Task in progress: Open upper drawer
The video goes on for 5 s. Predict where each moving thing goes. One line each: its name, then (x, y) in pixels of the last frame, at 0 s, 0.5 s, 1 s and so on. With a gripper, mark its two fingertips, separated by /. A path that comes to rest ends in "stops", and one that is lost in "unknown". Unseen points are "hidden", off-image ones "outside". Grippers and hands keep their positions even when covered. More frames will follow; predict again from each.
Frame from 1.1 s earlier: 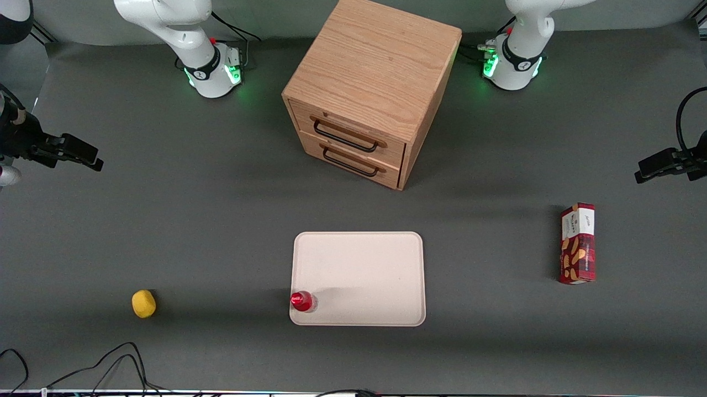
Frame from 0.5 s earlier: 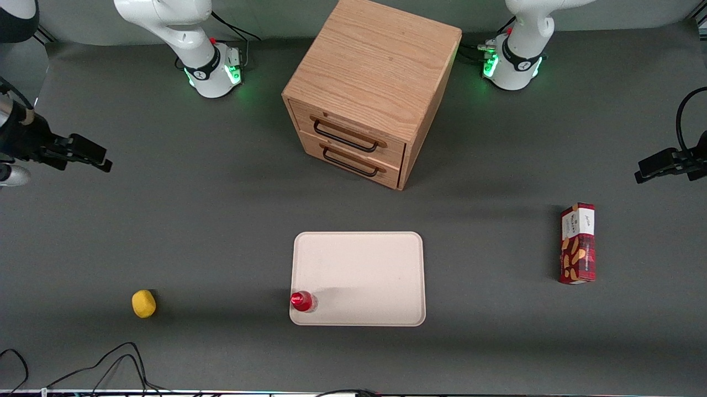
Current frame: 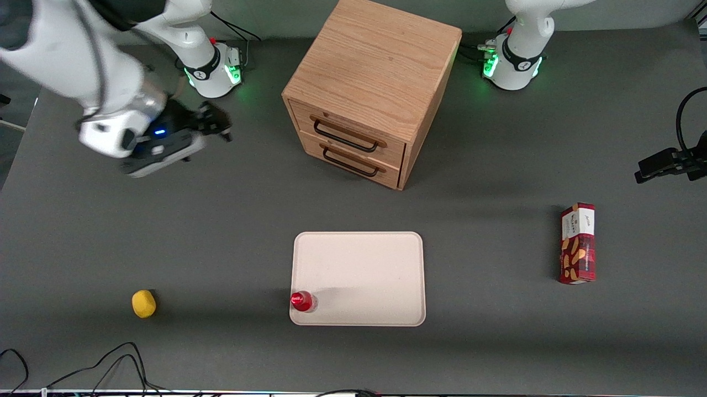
upper wooden drawer with black handle: (365, 99) (365, 99) (365, 99) (365, 99) (365, 99) (364, 99) (364, 101) (358, 115) (353, 124) (345, 141) (332, 168)
gripper: (188, 157)/(227, 139) (286, 146)/(315, 116) (323, 152)/(346, 121) (326, 164)/(347, 135) (324, 166)/(342, 137) (322, 167)/(340, 138) (326, 173)/(343, 144) (316, 187)/(334, 158) (307, 198)/(327, 170) (295, 215)/(316, 187) (269, 241)/(293, 213)

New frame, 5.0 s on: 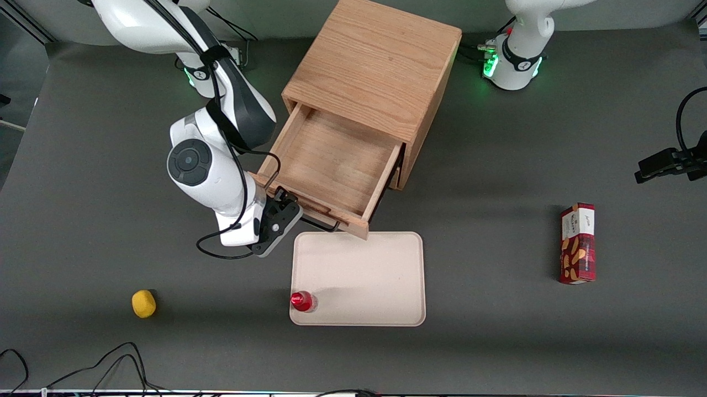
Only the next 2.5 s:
gripper: (268, 241)/(293, 214) (267, 243)/(292, 216) (264, 247)/(290, 219) (268, 243)/(294, 215) (204, 231)/(237, 204) (81, 198)/(118, 191)

